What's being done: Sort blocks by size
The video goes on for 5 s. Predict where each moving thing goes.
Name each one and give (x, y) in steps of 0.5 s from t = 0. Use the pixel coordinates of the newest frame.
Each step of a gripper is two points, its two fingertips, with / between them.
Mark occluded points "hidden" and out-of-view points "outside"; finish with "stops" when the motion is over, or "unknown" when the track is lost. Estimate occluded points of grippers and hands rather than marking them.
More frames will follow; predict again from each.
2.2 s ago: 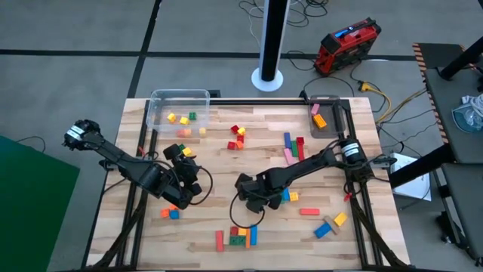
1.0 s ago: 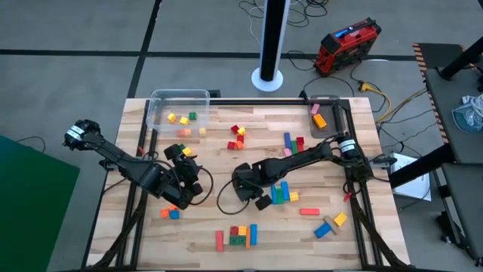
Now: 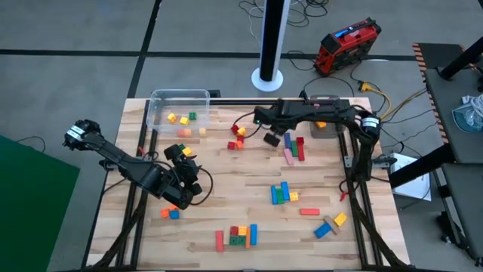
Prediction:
left gripper: (195, 156)/(202, 166) (195, 153)/(201, 163) (198, 152)/(202, 162) (201, 155)/(206, 164) (207, 153)/(211, 163) (214, 135)/(217, 146) (219, 124)/(222, 135) (220, 122)/(222, 134) (217, 129)/(220, 139) (213, 135)/(215, 145) (211, 138)/(213, 148)
right gripper: (281, 122)/(288, 120) (307, 100)/(314, 99) (315, 101)/(322, 99) (318, 102)/(325, 101) (318, 103)/(325, 102) (320, 102)/(326, 101) (321, 103)/(328, 101) (319, 104)/(332, 102) (306, 114)/(319, 113) (291, 137)/(304, 137) (290, 145)/(303, 144)

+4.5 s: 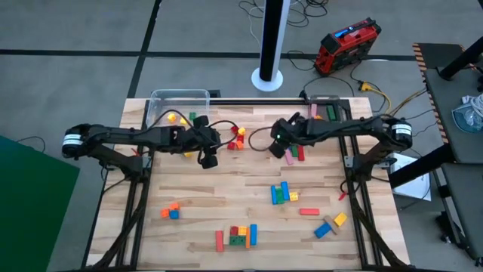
right gripper: (291, 137)/(304, 137) (290, 145)/(303, 144) (288, 149)/(301, 148) (286, 151)/(299, 149) (284, 150)/(297, 148) (283, 149)/(296, 148) (283, 151)/(294, 150) (283, 153)/(291, 152) (283, 145)/(290, 143) (293, 131)/(300, 129) (304, 122)/(313, 119)

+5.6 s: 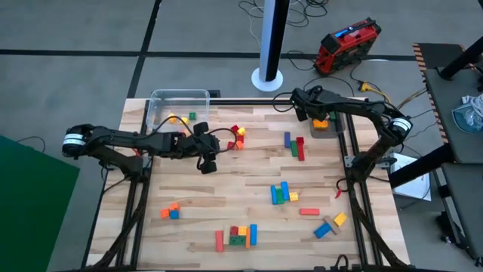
left gripper: (209, 141)/(211, 150) (209, 141)/(211, 150) (198, 142)/(197, 153) (191, 171)/(185, 181) (179, 190)/(171, 197) (179, 194)/(170, 202) (180, 199)/(169, 206) (180, 202)/(169, 209) (179, 202)/(170, 209) (178, 203)/(170, 209) (178, 196)/(171, 202)
right gripper: (317, 110)/(328, 107) (308, 113)/(319, 110) (295, 124)/(306, 122) stops

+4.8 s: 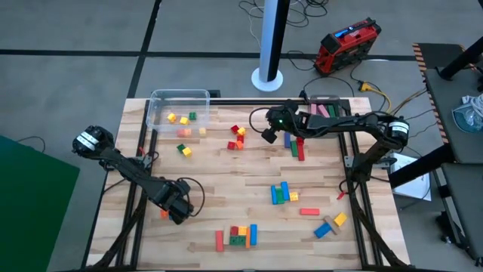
left gripper: (177, 203)/(171, 209) (179, 185)/(172, 191) (180, 164)/(174, 170) (176, 129)/(178, 137) (174, 114)/(179, 123) (175, 131)/(179, 142) (181, 147)/(180, 159) (188, 150)/(183, 162) stops

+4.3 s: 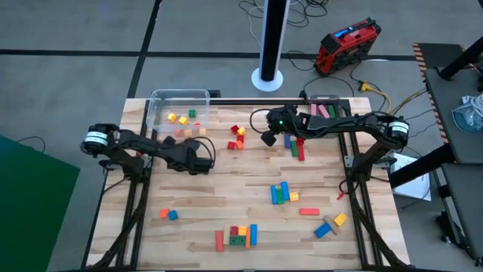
left gripper: (188, 148)/(183, 160) (189, 148)/(184, 160) (191, 148)/(185, 159) (191, 147)/(185, 158) (190, 147)/(184, 157) (189, 147)/(184, 156) (189, 148)/(184, 155) (191, 139)/(188, 147) (178, 118)/(179, 125) (170, 106)/(175, 114) (170, 115)/(175, 125)
right gripper: (291, 127)/(302, 125) (291, 127)/(302, 125) (291, 127)/(302, 125) (291, 127)/(302, 125) (291, 127)/(302, 125) (291, 127)/(302, 125) (291, 127)/(302, 125) (291, 128)/(302, 125) (288, 134)/(300, 133) (285, 140)/(297, 138) (283, 142)/(294, 141)

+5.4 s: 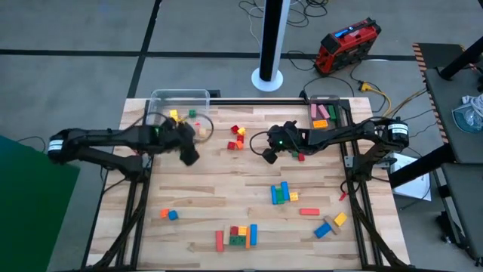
left gripper: (174, 132)/(174, 144) (174, 143)/(173, 155) (177, 142)/(175, 154) (181, 143)/(178, 154) (183, 143)/(179, 154) (183, 143)/(179, 154) (183, 144)/(179, 152) (183, 144)/(180, 152) (179, 129)/(180, 136) (174, 110)/(180, 117) (168, 101)/(176, 107)

